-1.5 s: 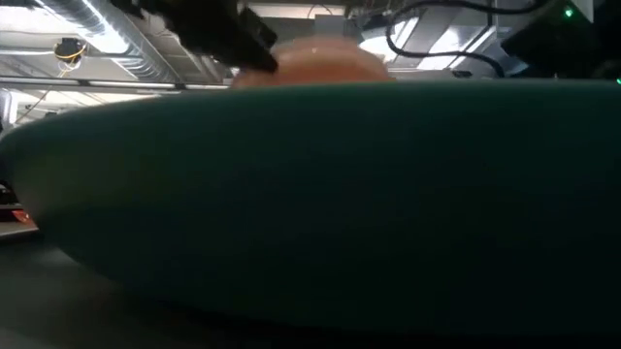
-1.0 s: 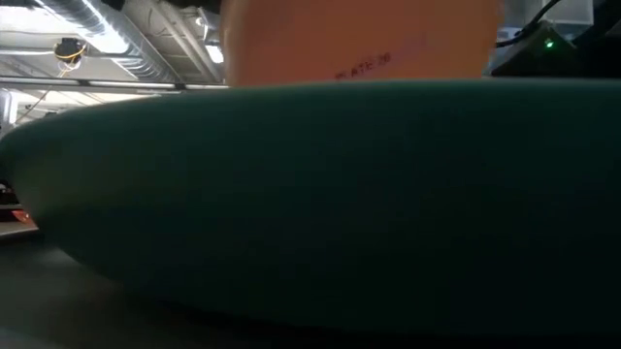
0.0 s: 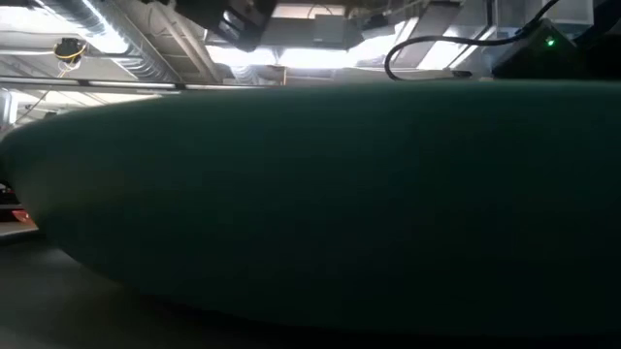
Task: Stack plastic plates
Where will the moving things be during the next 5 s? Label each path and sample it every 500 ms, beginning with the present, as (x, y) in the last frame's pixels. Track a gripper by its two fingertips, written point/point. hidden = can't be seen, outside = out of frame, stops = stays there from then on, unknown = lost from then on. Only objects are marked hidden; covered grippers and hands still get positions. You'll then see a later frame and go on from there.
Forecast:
transparent blue plate: hidden hidden hidden hidden hidden hidden hidden hidden hidden (376, 64) (374, 77)
robot's left gripper: outside (243, 50)/(229, 38) (237, 90)/(231, 84) (236, 93)/(230, 87) (236, 93)/(230, 87) (236, 93)/(230, 87) (234, 97)/(229, 92) (235, 96)/(229, 91) (235, 96)/(229, 91) (233, 96)/(227, 89) (226, 78)/(219, 68)
robot's right gripper: (446, 192)/(450, 188) (446, 187)/(450, 183) (451, 177)/(458, 172) (458, 213)/(464, 209) (455, 211)/(461, 207) (451, 206)/(457, 203) (458, 215)/(460, 213) (431, 200)/(431, 199) (389, 147)/(389, 147) outside (488, 29)/(486, 30)

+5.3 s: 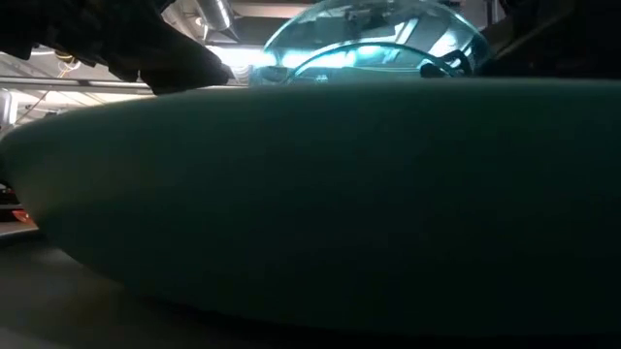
robot's left gripper: (227, 76)/(220, 65) (232, 78)/(226, 69) (234, 82)/(229, 75) stops
robot's right gripper: (479, 59)/(473, 62) (508, 40)/(459, 66) (508, 140)/(489, 144) (538, 200)/(535, 196) (540, 228)/(539, 222) (533, 226)/(532, 225) (474, 200)/(474, 200) (433, 133)/(433, 133) outside (473, 52)/(473, 52) (495, 19)/(449, 48)

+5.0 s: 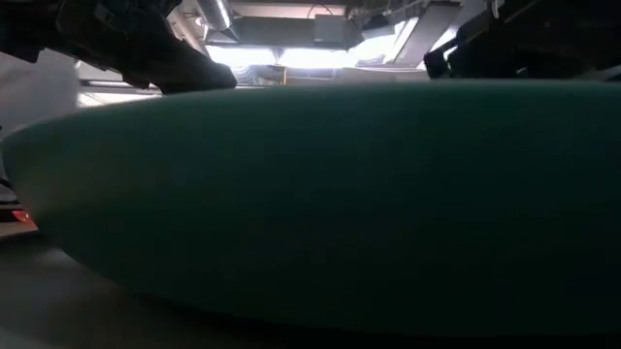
transparent amber plate: hidden hidden hidden hidden hidden hidden hidden (291, 41) (321, 55) (351, 70) hidden
robot's left gripper: (234, 84)/(228, 77) (205, 135)/(201, 135) (126, 176)/(130, 178) (100, 211)/(104, 215) (101, 218)/(103, 221) (109, 212)/(109, 212) (193, 119)/(193, 119) outside outside (280, 21)/(280, 21) (290, 36)/(268, 16)
robot's right gripper: (495, 19)/(449, 48) (413, 108)/(408, 103) (410, 154)/(408, 147) stops

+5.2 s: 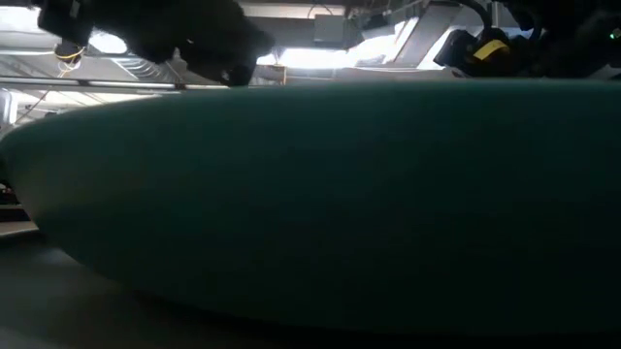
transparent pink plate: hidden hidden hidden hidden hidden hidden hidden hidden (297, 41) (318, 44) (338, 64)
robot's left gripper: (268, 47)/(243, 28) (228, 86)/(225, 86) (195, 156)/(199, 160) (163, 201)/(168, 204) (157, 211)/(162, 216) (161, 217)/(161, 217) (176, 211)/(176, 211) (221, 170)/(221, 170) (259, 58)/(259, 57) outside (261, 12)/(261, 11)

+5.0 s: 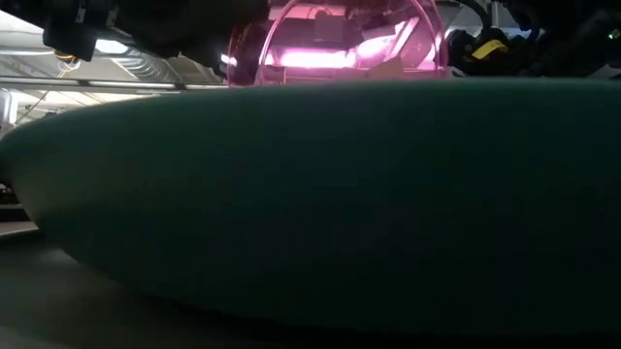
robot's left gripper: (261, 12)/(261, 11) (272, 30)/(252, 13) (256, 86)/(249, 83) (242, 96)/(240, 94) (207, 108)/(207, 107) (193, 101)/(193, 100) (186, 98)/(186, 98) (165, 89)/(165, 88) stops
robot's right gripper: (409, 156)/(407, 148) (410, 157)/(408, 149) (410, 158)/(408, 151) (395, 153)/(392, 150) (427, 112)/(425, 114) (462, 75)/(460, 77) (472, 81)/(469, 83) (472, 88)/(470, 90) (472, 86)/(470, 89) (476, 114)/(474, 116) (479, 123)/(477, 125)

